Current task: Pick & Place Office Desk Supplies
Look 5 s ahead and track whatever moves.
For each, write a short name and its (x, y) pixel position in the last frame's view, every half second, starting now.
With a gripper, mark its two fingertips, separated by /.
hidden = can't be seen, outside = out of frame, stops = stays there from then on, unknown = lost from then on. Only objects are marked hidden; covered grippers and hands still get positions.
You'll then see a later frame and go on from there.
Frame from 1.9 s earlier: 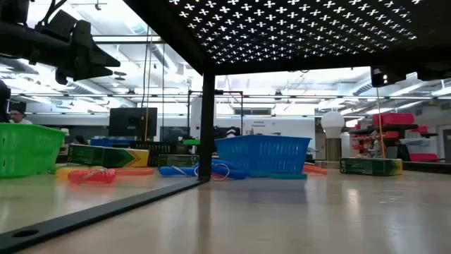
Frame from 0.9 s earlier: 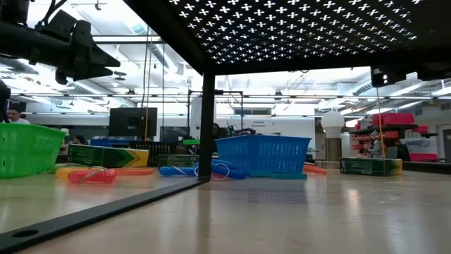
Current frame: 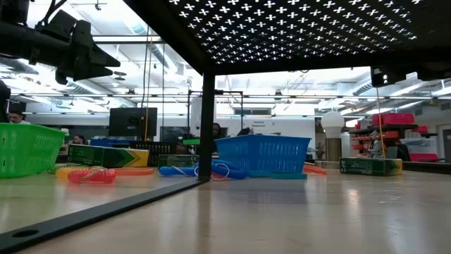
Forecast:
robot's left gripper: (113, 73)/(120, 65) (113, 73)/(120, 65) (113, 73)/(120, 66) (113, 72)/(120, 63) (112, 70)/(120, 65) (121, 63)/(123, 52) (118, 41)/(104, 23) (120, 48)/(106, 31) (129, 62)/(118, 47) (140, 79)/(135, 66) (150, 108)/(152, 104)
robot's right gripper: (394, 46)/(373, 56) (394, 46)/(373, 56) (394, 46)/(373, 56) (394, 48)/(373, 57) (395, 48)/(373, 57) (395, 48)/(373, 57) (389, 25)/(369, 36) outside/(362, 12) (364, 11)/(354, 26) (351, 52)/(344, 60) (329, 85)/(324, 88)

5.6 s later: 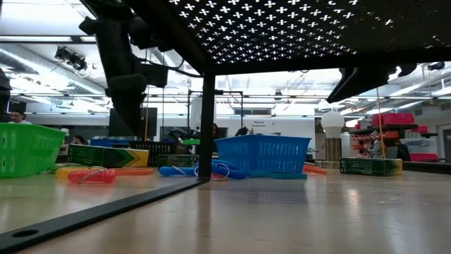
green and yellow crayon box: (108, 157) (108, 157) (106, 156) (105, 156) (110, 152) (120, 147) (135, 135) (147, 119) (162, 113) (169, 116) (169, 123)
orange wristband: (133, 171) (133, 171) (133, 171) (133, 171) (135, 171) (141, 170) (157, 162) stops
green coil keychain: (67, 169) (67, 169) (67, 169) (67, 169) (71, 165) (77, 161) (73, 167) stops
robot's left gripper: (136, 135)/(138, 135) (136, 142)/(128, 140) (132, 158)/(122, 154) (129, 157)/(123, 154) (121, 154)/(120, 154) (142, 129)/(142, 129) (147, 115)/(147, 115) (154, 98)/(154, 98) (165, 94)/(165, 94) (171, 97)/(171, 97) (167, 106)/(167, 106)

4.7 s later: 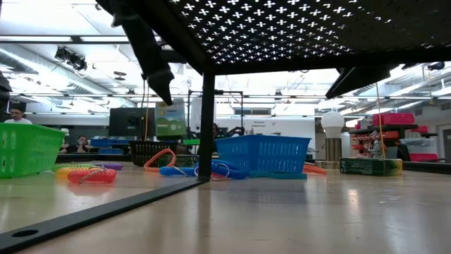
green and yellow crayon box: (171, 119) (167, 127) (164, 135) (165, 139) (166, 140) stops
robot's left gripper: (170, 103)/(170, 103) (167, 112)/(167, 112) (166, 120)/(166, 120) (167, 127)/(167, 127) (168, 127)/(169, 132) (170, 121)/(172, 131) (176, 108)/(178, 117) (173, 116)/(167, 116) (175, 128)/(165, 128) (174, 152)/(165, 155) (170, 157)/(166, 159)

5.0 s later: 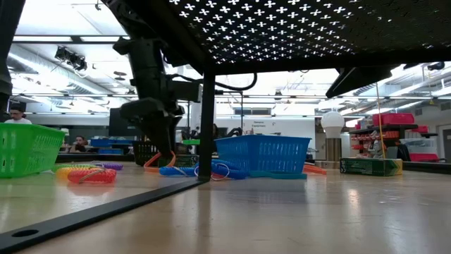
orange wristband: (160, 160) (139, 153) (121, 127) (64, 113) (30, 109) (23, 111) (12, 106) hidden hidden hidden hidden
green and yellow crayon box: (179, 162) (167, 162) stops
robot's left gripper: (170, 157)/(166, 159) (150, 155)/(150, 155) (128, 126)/(127, 126) (53, 97)/(52, 97) (30, 112)/(30, 112) (47, 118)/(30, 114) (42, 112)/(18, 106) (87, 106)/(74, 106) (140, 129)/(135, 127) (113, 156)/(106, 155) (112, 172)/(105, 175)

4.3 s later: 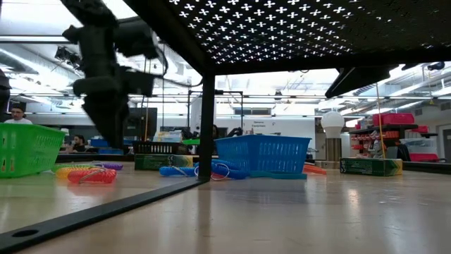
purple coil keychain: (108, 167) (105, 163) (102, 159) (131, 123) hidden (238, 113) hidden hidden hidden hidden hidden
green coil keychain: (72, 169) (72, 169) (72, 169) (72, 169) (72, 169) (72, 169) (72, 169) (72, 169) (72, 169) (72, 169) (94, 154)
robot's left gripper: (118, 149)/(113, 148) (111, 170)/(103, 171) (114, 171)/(113, 172) (146, 127)/(146, 127) (221, 85)/(221, 85) (252, 110)/(252, 110) (255, 112)/(254, 107) (180, 107)/(171, 98) (127, 141)/(115, 133) (89, 165)/(74, 162) (93, 171)/(85, 171)

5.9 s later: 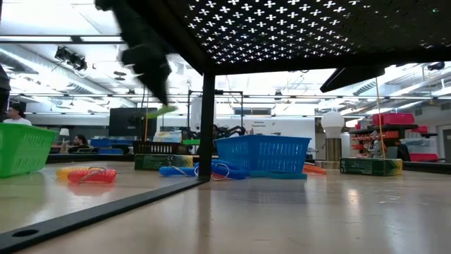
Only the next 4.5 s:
green coil keychain: (161, 111) (220, 124) hidden hidden hidden hidden hidden hidden hidden hidden
yellow coil keychain: (77, 173) (77, 173) (77, 173) (77, 173) (77, 173) (77, 173) (77, 173) (89, 172) (94, 160) (162, 115)
robot's left gripper: (173, 109)/(172, 109) (226, 123)/(226, 123) (238, 127)/(237, 126) (207, 121)/(201, 115) (145, 131)/(131, 123) (113, 154)/(96, 148) (95, 173)/(81, 170) (95, 182)/(90, 182) (90, 162)/(89, 162) (156, 110)/(156, 110)

